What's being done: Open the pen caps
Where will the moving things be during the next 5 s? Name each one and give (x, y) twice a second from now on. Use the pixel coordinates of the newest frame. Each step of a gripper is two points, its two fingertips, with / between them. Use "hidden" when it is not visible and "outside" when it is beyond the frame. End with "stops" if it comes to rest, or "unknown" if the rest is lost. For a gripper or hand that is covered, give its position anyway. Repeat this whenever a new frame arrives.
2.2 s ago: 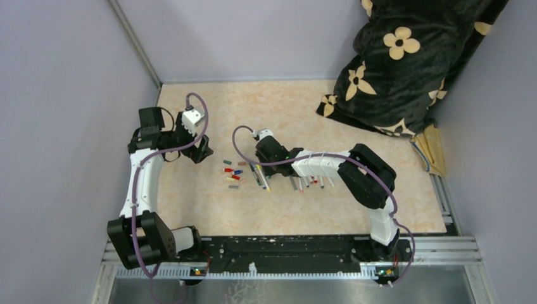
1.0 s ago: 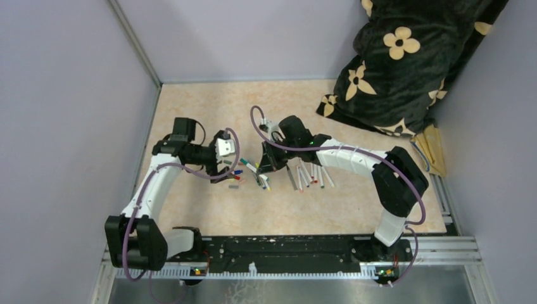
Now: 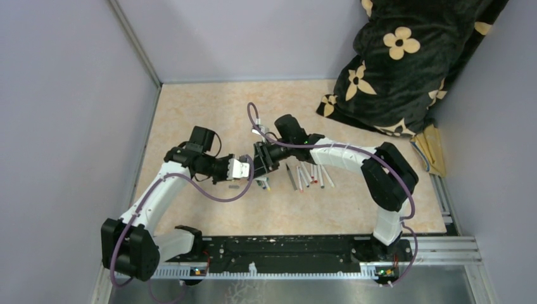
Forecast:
white marker with green tip: (254, 175) (256, 176) (261, 178) (282, 185) (301, 178) (326, 162) (332, 161) stops
robot's left gripper: (240, 175)/(240, 178) (240, 177)/(240, 179) (243, 173)/(242, 176) (231, 169)/(231, 172) (231, 174)/(231, 177) (237, 186)/(237, 188) (237, 185)/(237, 194) (238, 163)/(240, 183) (218, 141)/(226, 161) (210, 146)/(220, 163) (206, 145)/(217, 162)
robot's right gripper: (247, 180)/(250, 178) (247, 182)/(248, 182) (253, 179)/(253, 179) (274, 187)/(274, 187) (293, 173)/(293, 172) (326, 162)/(327, 163) (331, 162)/(332, 163) (328, 160)/(333, 160) (306, 152)/(313, 151) (260, 168)/(262, 167) (260, 172)/(262, 171)

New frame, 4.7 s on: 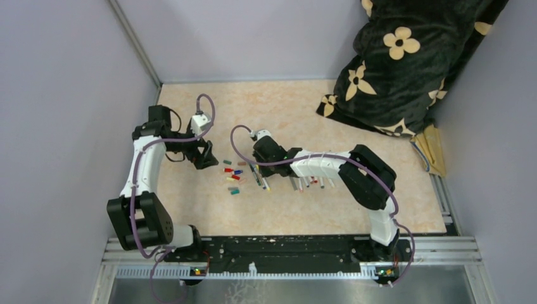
white marker with yellow tip: (263, 176) (266, 177) (265, 178) (262, 181) (259, 183) (258, 179) (258, 177) (262, 177) (288, 176) (313, 158) (323, 163)
robot's left gripper: (208, 145)/(218, 162) (207, 146)/(217, 162) (210, 147)/(219, 165) (231, 159)/(232, 183) (244, 165)/(240, 187) (244, 174)/(243, 178) (243, 173)/(242, 176) (246, 168)/(245, 171) (229, 164)/(228, 167) (232, 157)/(232, 162) (233, 158)/(234, 166)
robot's right gripper: (259, 171)/(261, 170) (262, 174)/(264, 173) (271, 178)/(271, 178) (266, 170)/(266, 170) (253, 180)/(253, 180) (249, 179)/(250, 179) (250, 184)/(250, 184) (256, 182)/(256, 182) (283, 184)/(284, 184) (313, 161)/(314, 161) (322, 163)/(323, 163)

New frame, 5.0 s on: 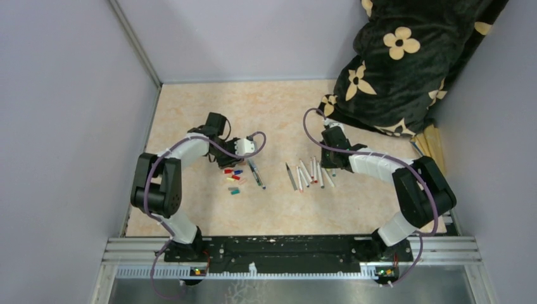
grey pen with blue end: (257, 174) (257, 174) (257, 174) (257, 174) (257, 174) (256, 175) (256, 175) (256, 175) (257, 175) (268, 171) (267, 178)
robot's left gripper: (233, 157)/(234, 166) (231, 144)/(233, 155) (228, 145)/(231, 157) (223, 144)/(227, 157) (205, 144)/(211, 157) (202, 149)/(208, 161) (202, 150)/(208, 161) (202, 151)/(208, 162) (201, 151)/(207, 163) (212, 163)/(217, 177) (242, 163)/(240, 183)
robot's right gripper: (323, 163)/(324, 163) (322, 161)/(326, 161) (322, 161)/(326, 161) (292, 157)/(299, 155) (263, 174)/(268, 171) (258, 176)/(264, 173) (254, 174)/(259, 172) (254, 175)/(259, 172) (255, 178)/(258, 176) (266, 176)/(266, 176) (262, 180)/(262, 180)

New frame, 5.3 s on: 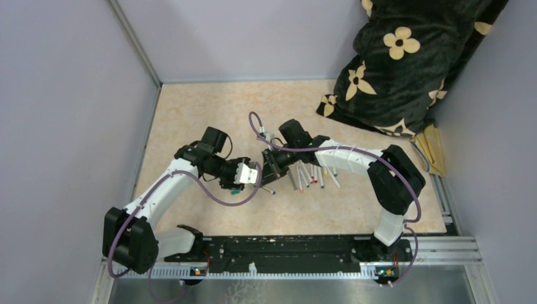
grey pen with blue end: (262, 186) (261, 183) (263, 177) (268, 175) (273, 192) (265, 180) (263, 175) (263, 172) stops
robot's left gripper: (248, 173)/(245, 187) (245, 179)/(244, 182) (244, 177)/(243, 179) (233, 158)/(232, 163) (226, 147)/(226, 159) (249, 166)/(245, 184) (248, 175)/(248, 179) (248, 170)/(247, 174) stops
robot's right gripper: (259, 186)/(259, 186) (254, 186)/(255, 186) (255, 185)/(255, 185) (265, 184)/(266, 184) (273, 195)/(273, 195) (258, 181)/(259, 181) (256, 179)/(257, 179) (252, 180)/(253, 179) (251, 178)/(253, 177) (251, 176)/(251, 176) (254, 174)/(255, 174)

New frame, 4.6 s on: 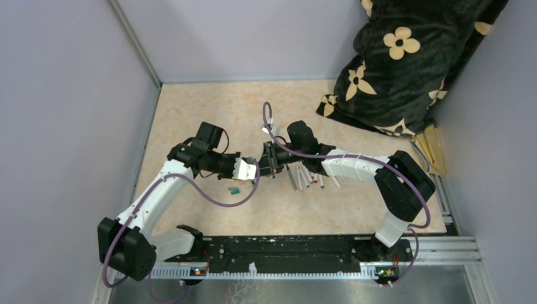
grey pen with blue end: (263, 171) (268, 169) (268, 170) (280, 182) (274, 177) (268, 170) (268, 168) (269, 168) (268, 169) (268, 168) (280, 177)
robot's left gripper: (246, 170)/(245, 174) (249, 165)/(248, 169) (252, 161)/(251, 165) (219, 154)/(219, 154) (249, 153)/(244, 179) (255, 165)/(250, 183) (254, 168)/(253, 171) (254, 165)/(254, 168) (255, 161)/(254, 164) (251, 158)/(250, 162) (231, 151)/(230, 156)
robot's right gripper: (251, 176)/(251, 176) (257, 173)/(257, 173) (262, 170)/(262, 170) (275, 184)/(275, 184) (267, 178)/(268, 178) (259, 171)/(260, 171) (259, 173)/(259, 173) (262, 172)/(262, 172) (263, 169)/(264, 169) (265, 168)/(265, 168) (275, 180)/(276, 180)

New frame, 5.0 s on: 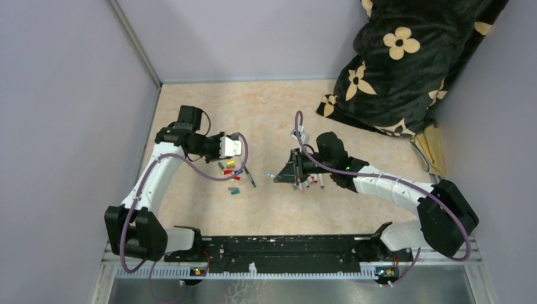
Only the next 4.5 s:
grey pen with blue end: (281, 178) (273, 171) (269, 169) (267, 169) (266, 168) (268, 169) (272, 170) (276, 172) (275, 172) (271, 169)
robot's left gripper: (233, 150)/(233, 157) (250, 157)/(245, 183) (255, 159)/(252, 180) (257, 163)/(255, 173) (257, 162)/(255, 171) (256, 165)/(255, 170) (255, 160)/(254, 164) (250, 159)/(249, 163) (250, 157)/(247, 173) (254, 162)/(251, 173)
robot's right gripper: (275, 179)/(275, 179) (266, 172)/(266, 172) (262, 169)/(263, 169) (261, 169)/(261, 169) (259, 169)/(260, 169) (259, 171)/(259, 171) (262, 168)/(262, 168) (264, 168)/(265, 168) (271, 174)/(271, 174) (260, 171)/(260, 171)

